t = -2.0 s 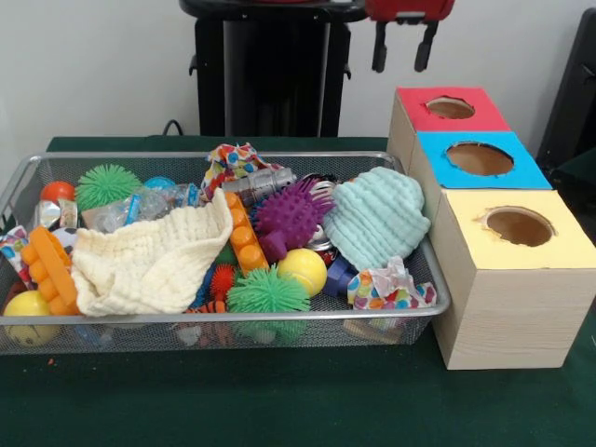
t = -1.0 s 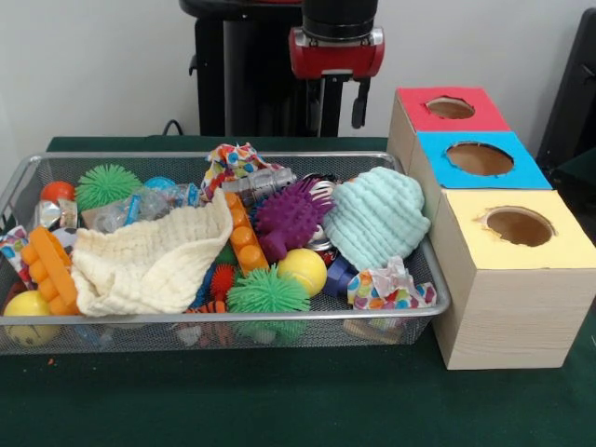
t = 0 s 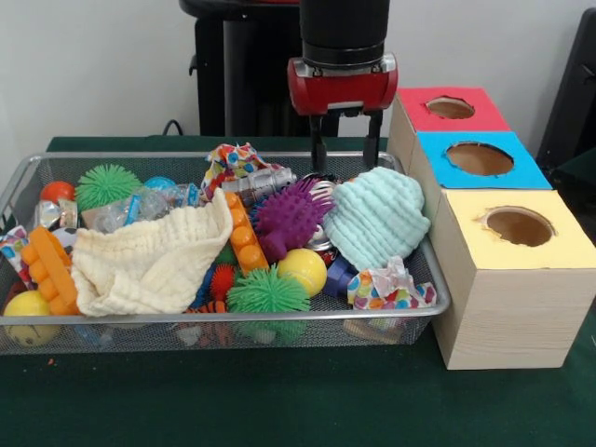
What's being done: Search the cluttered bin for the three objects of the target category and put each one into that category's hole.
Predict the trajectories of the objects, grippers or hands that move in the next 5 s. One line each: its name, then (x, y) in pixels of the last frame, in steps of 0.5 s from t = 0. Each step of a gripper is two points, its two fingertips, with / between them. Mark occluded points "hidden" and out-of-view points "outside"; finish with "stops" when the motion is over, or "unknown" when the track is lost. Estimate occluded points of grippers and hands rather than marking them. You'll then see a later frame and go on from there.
gripper: (360, 169)/(323, 173) (339, 172)/(301, 176) (276, 171)/(237, 174) (249, 180)/(209, 184) (255, 198)/(216, 203) (242, 166)/(204, 172) (235, 137)/(201, 142) (250, 126)/(220, 132) (260, 120)/(232, 128) (265, 137)/(238, 145) (262, 144)/(237, 152)

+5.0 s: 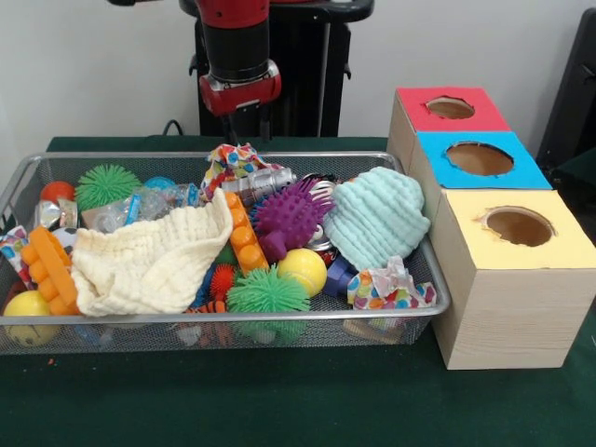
gripper: (261, 144)/(236, 152) (261, 144)/(236, 152) (236, 152)/(236, 152) (237, 152)/(237, 152) (237, 152)/(237, 152) (235, 142)/(235, 142) (235, 131)/(235, 131) (246, 121)/(235, 123) (257, 119)/(227, 125) (259, 125)/(229, 131) (253, 139)/(223, 146)

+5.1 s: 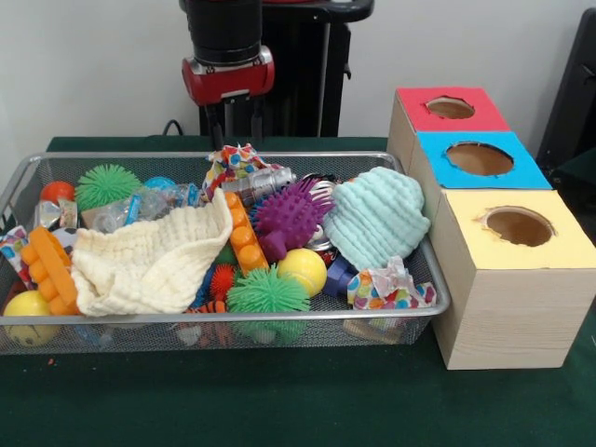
crumpled polka-dot paper: (237, 170) (237, 171) (237, 172) (237, 172) (237, 171) (237, 170) (240, 169) (240, 165) (239, 163) (244, 142) (250, 107)
gripper: (252, 142)/(222, 149) (246, 160)/(225, 165) (230, 167)/(230, 167) (224, 169)/(224, 169) (227, 161)/(197, 169) (227, 161)/(198, 169) (248, 163)/(220, 171) (263, 154)/(237, 163) (245, 156)/(245, 156) (241, 150)/(241, 150) (255, 95)/(255, 95)

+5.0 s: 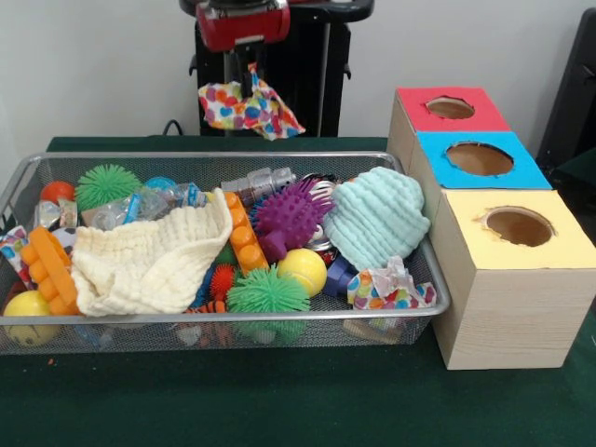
crumpled polka-dot paper: (250, 107) (311, 61) (411, 47) (503, 59) (528, 91) (508, 122) (488, 152) (487, 177) (496, 177) (500, 186) (502, 200)
gripper: (255, 95)/(255, 95) (312, 44)/(312, 44) (412, 35)/(412, 35) (511, 46)/(511, 46) (534, 80)/(534, 80) (506, 109)/(506, 109) (479, 137)/(479, 137) (483, 170)/(483, 170) (496, 173)/(496, 173) (504, 182)/(504, 182) (505, 192)/(505, 192)

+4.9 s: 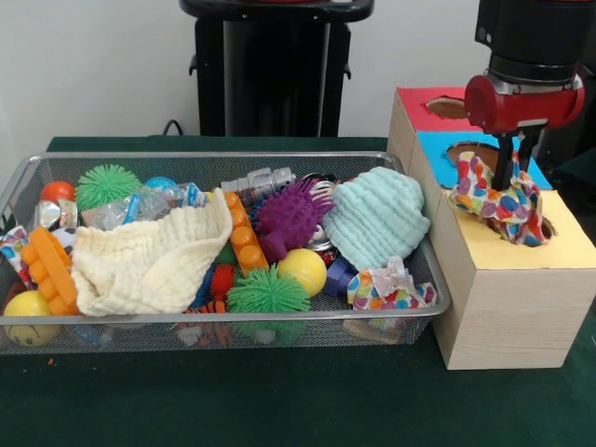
crumpled polka-dot paper: (502, 199) (503, 207) (503, 216) (505, 215) (509, 214) (505, 208) (502, 209) (501, 219) stops
gripper: (505, 192)/(505, 192) (505, 201)/(505, 201) (505, 213)/(505, 213) (530, 209)/(497, 213) (539, 208)/(505, 213) (526, 191)/(491, 195) (482, 170)/(469, 171) (440, 168)/(440, 168) (441, 165)/(441, 165) (454, 125)/(454, 125) (417, 56)/(417, 56)

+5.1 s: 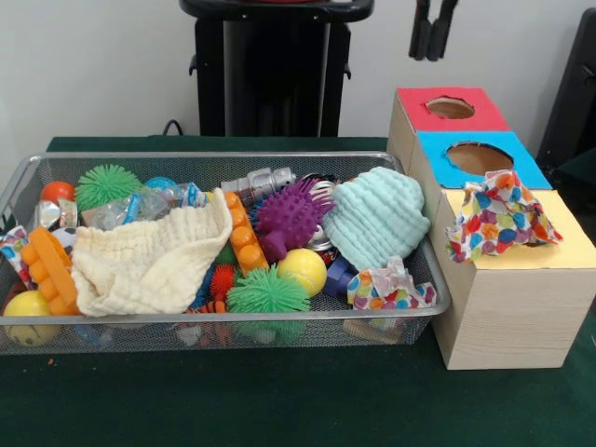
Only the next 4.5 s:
gripper: (423, 63)/(423, 63) (397, 30)/(397, 30) (427, 45)/(427, 45) (462, 74)/(462, 74) (479, 107)/(479, 107) (492, 152)/(492, 152) (487, 193)/(487, 193) (481, 210)/(481, 210) (477, 219)/(477, 219) (469, 220)/(469, 220)

